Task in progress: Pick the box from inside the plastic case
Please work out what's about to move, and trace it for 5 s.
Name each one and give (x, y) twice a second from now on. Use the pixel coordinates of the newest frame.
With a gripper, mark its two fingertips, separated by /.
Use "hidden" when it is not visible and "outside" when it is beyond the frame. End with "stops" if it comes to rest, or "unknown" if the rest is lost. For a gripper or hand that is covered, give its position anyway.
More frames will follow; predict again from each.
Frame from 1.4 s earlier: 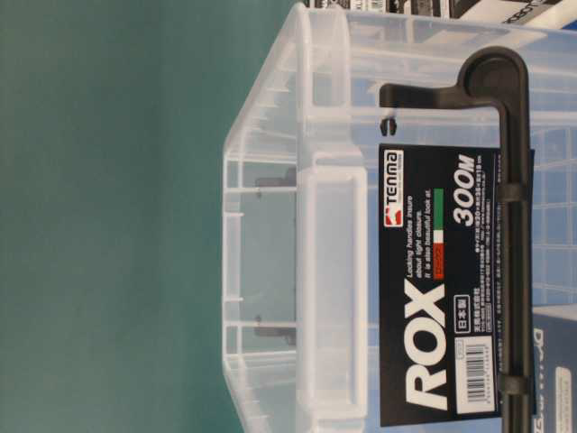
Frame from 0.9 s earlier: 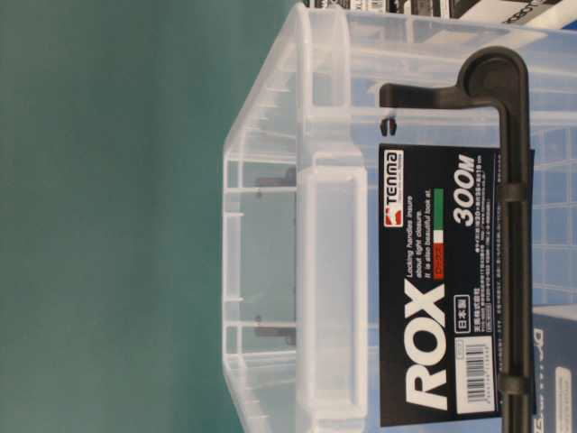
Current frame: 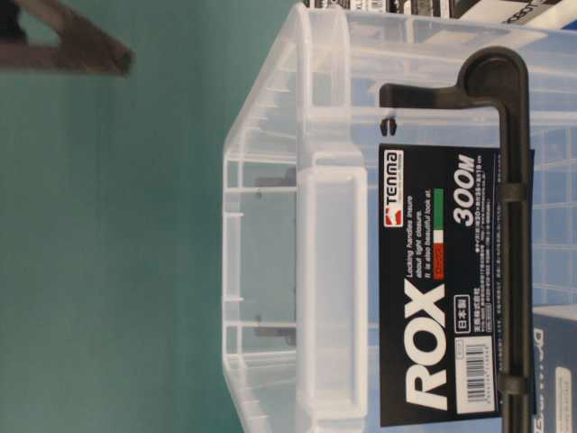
small black and white cardboard box: (536, 377) (536, 377) (536, 377) (536, 377) (536, 377) (534, 374) (529, 364) (515, 349) (348, 330) (158, 179) (159, 43)
black robot gripper: (132, 63)/(124, 56) (226, 176)/(218, 169) (322, 270)/(290, 246) (444, 343)/(389, 291) (511, 389)/(457, 323) (525, 396)/(477, 334) (520, 380)/(488, 341) (507, 357)/(485, 336) (356, 337)/(339, 320) (153, 182)/(141, 172) outside

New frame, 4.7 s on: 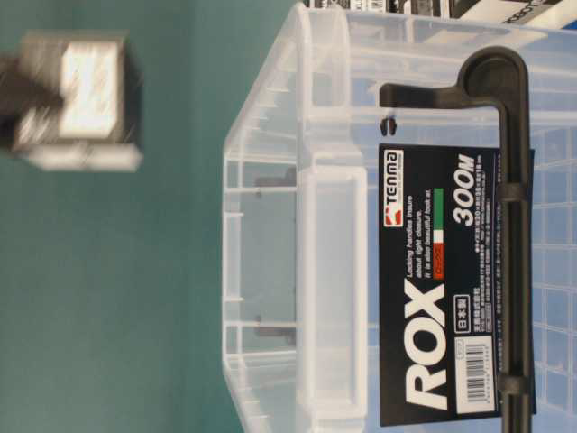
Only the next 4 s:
small black and white cardboard box: (79, 100) (218, 2) (338, 0) (352, 1) (367, 2) stops
black robot gripper: (65, 101)/(56, 94) outside outside outside (333, 2)/(320, 0) (269, 3)/(259, 0) outside outside outside

